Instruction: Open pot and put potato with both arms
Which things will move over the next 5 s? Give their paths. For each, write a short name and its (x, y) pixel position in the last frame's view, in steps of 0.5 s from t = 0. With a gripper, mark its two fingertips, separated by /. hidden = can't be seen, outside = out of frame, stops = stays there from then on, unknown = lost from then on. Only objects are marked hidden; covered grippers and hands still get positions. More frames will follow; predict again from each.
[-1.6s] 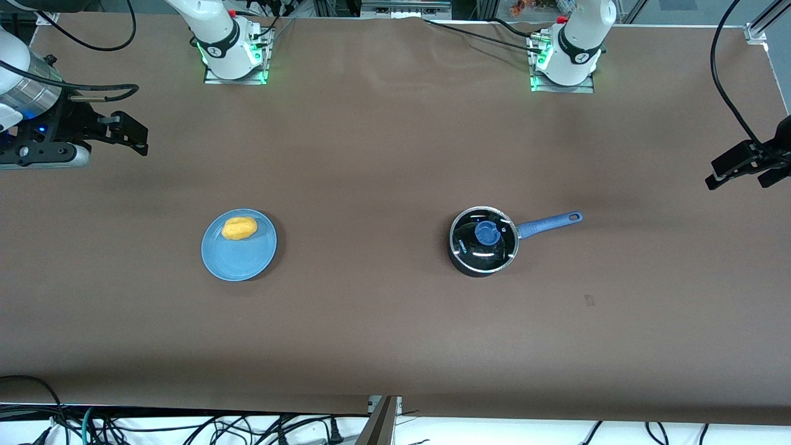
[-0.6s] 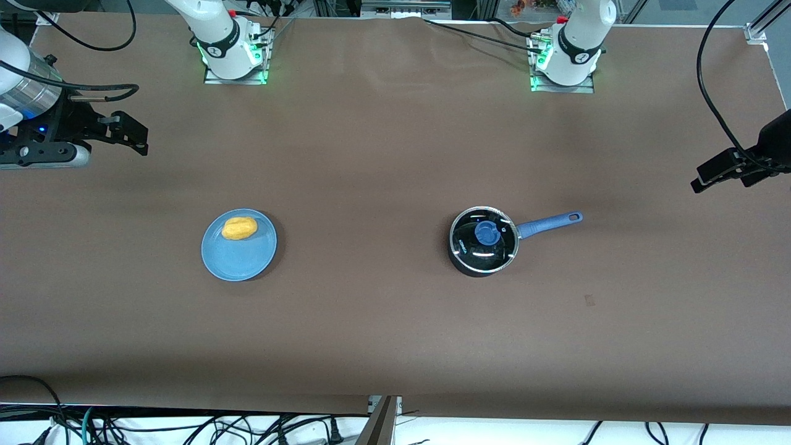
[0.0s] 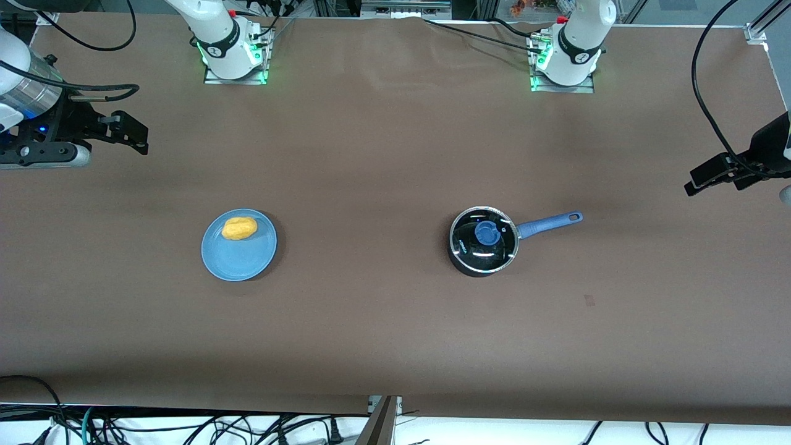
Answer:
robot's left gripper: (688, 191)/(734, 185) (671, 196)/(715, 187) (633, 202)/(675, 188) (607, 200)/(648, 184) (595, 203)/(633, 183) (584, 203)/(621, 182) (563, 208)/(597, 183) (534, 225)/(557, 193) (516, 244)/(528, 209) (478, 239)/(489, 205) (469, 238)/(482, 207)

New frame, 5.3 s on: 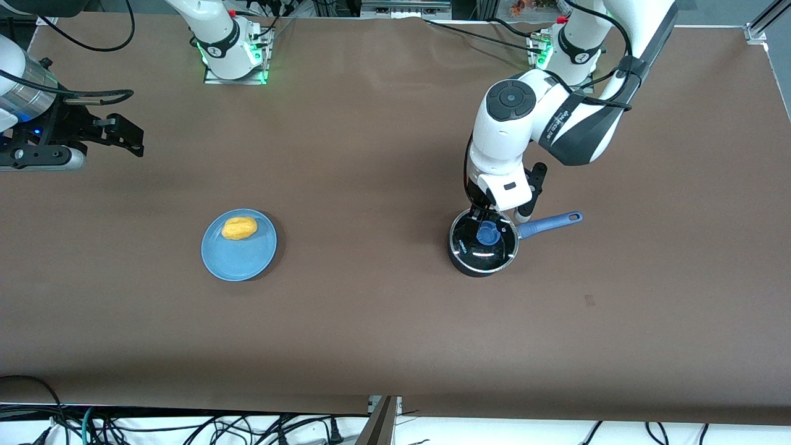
robot's left gripper: (471, 233)/(484, 203) (469, 226)/(483, 198) (475, 228)/(488, 199) (473, 235)/(486, 207) (477, 239)/(490, 212) (476, 242)/(488, 215) (476, 243)/(487, 220) (476, 243)/(485, 224) (476, 242)/(484, 225) (477, 244)/(486, 226) (488, 249)/(496, 230)

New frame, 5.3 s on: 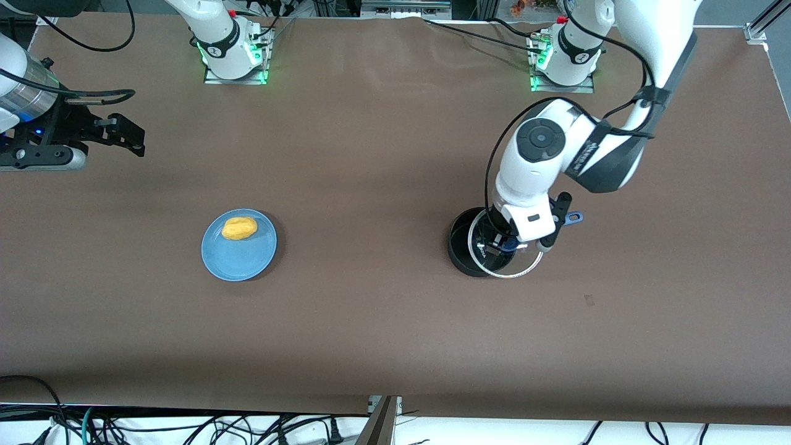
glass pot lid with blue knob: (506, 241) (547, 239) (627, 224) (695, 211) (715, 209) (734, 207) (751, 201) (757, 184) (764, 168) (755, 163) (755, 164)
yellow potato: (239, 227) (239, 227) (239, 227) (239, 227) (239, 227) (239, 227) (243, 227) (254, 225) (265, 224) (309, 212) (359, 197)
robot's left gripper: (494, 249)/(503, 229) (536, 249)/(548, 227) (617, 232)/(633, 211) (688, 215)/(710, 196) (734, 207)/(760, 192) (749, 204)/(776, 189) (745, 201)/(772, 188) (760, 190)/(788, 178) (753, 163)/(781, 151) (744, 157)/(772, 146) (744, 158)/(772, 147)
robot's right gripper: (88, 152)/(140, 152) (121, 158)/(171, 154) (197, 176)/(242, 169) (213, 205)/(253, 203) (205, 210)/(239, 220) (215, 216)/(245, 228) (224, 221)/(252, 234) (231, 225)/(250, 234) (249, 225)/(269, 235) (292, 212)/(312, 223) (339, 197)/(359, 208)

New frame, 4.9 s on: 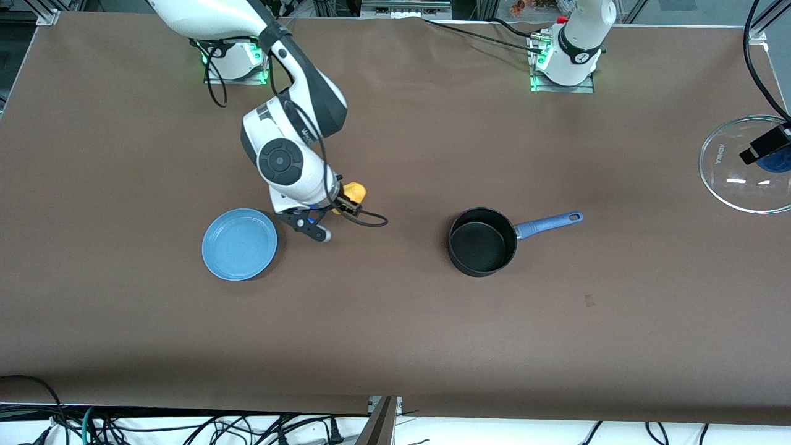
glass pot lid with blue knob: (755, 164) (753, 165) (746, 182) (740, 200) (732, 217) (701, 226) (671, 236) (657, 236) (645, 232) stops
yellow potato: (349, 198) (403, 195) (426, 199) (450, 203) (471, 207) (473, 217) (474, 226) (473, 229) (472, 233) (473, 251) (472, 251)
robot's left gripper: (744, 158)/(772, 147) (743, 159)/(770, 147) (743, 159)/(771, 148) (743, 179)/(768, 167) (720, 215)/(742, 204) (684, 239)/(704, 229) (659, 236)/(676, 227) (648, 234)/(664, 226) (634, 229)/(650, 222) stops
robot's right gripper: (331, 198)/(351, 209) (384, 195)/(404, 207) (419, 200)/(438, 211) (436, 196)/(455, 207) (455, 209)/(473, 218) (459, 229)/(477, 237) (460, 230)/(478, 238) (458, 231)/(475, 239) (457, 232)/(475, 240) (453, 232)/(480, 243) (430, 229)/(460, 244)

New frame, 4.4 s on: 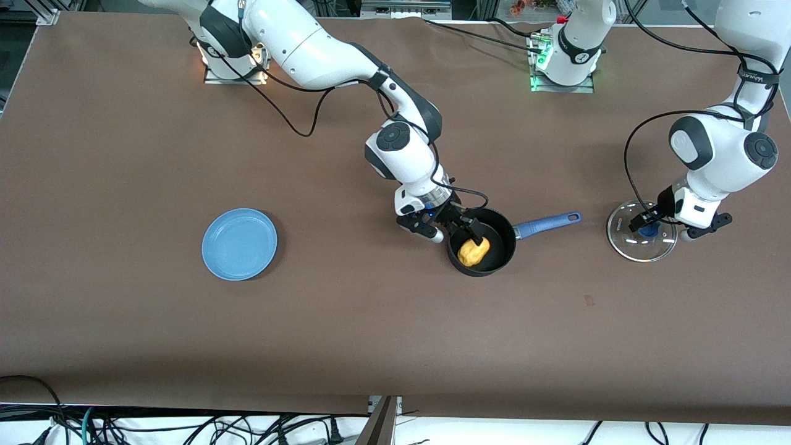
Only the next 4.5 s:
robot's left gripper: (633, 229)/(649, 222) (631, 228)/(650, 221) (631, 229)/(656, 219) (656, 231)/(683, 221) (725, 212)/(755, 201) (771, 194)/outside (767, 180)/outside (732, 168)/(777, 156) (712, 166)/(755, 155) (711, 169)/(754, 157)
robot's right gripper: (454, 232)/(478, 243) (440, 228)/(470, 242) (358, 220)/(395, 234) (234, 193)/(276, 201) (147, 152)/(192, 153) (102, 130)/(151, 129) stops

